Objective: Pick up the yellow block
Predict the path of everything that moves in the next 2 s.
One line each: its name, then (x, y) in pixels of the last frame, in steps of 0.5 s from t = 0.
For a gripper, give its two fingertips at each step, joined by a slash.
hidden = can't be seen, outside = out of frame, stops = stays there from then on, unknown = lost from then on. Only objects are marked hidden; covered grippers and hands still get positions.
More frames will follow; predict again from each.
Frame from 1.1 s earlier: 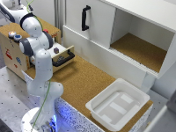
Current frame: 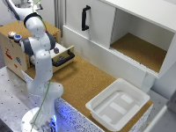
gripper: (32, 21)/(22, 23) (39, 25)/(29, 28) (46, 34)/(37, 36) (51, 43)/(42, 46) (51, 47)/(42, 50)

